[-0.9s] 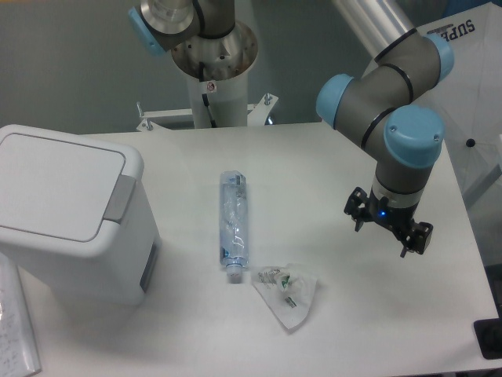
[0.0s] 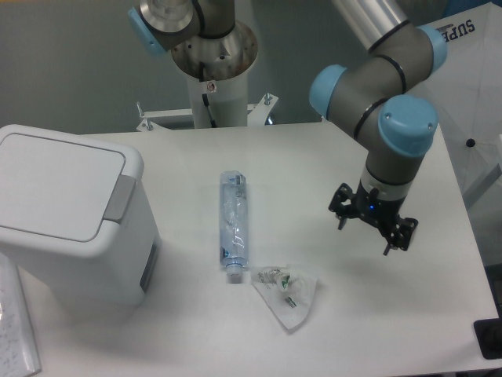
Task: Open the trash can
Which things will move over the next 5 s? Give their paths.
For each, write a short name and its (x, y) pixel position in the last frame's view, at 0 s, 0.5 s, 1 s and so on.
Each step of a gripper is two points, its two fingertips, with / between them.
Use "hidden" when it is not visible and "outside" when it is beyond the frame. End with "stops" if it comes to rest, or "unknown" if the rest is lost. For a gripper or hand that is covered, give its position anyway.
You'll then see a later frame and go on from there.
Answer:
gripper: (386, 253)/(344, 229) (365, 252)/(317, 236) (333, 262)/(281, 250) (289, 260)/(231, 246) (253, 248)/(193, 231) (200, 223)/(143, 202) (188, 221)/(131, 199) (183, 222)/(127, 200) (182, 222)/(126, 200) (182, 224)/(127, 202) (180, 227)/(125, 205)

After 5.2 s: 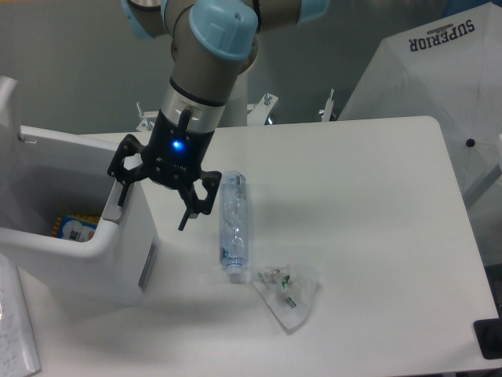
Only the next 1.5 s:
gripper: (179, 227)/(124, 205) (195, 219)/(132, 198) (313, 246)/(252, 231) (369, 266)/(317, 252)

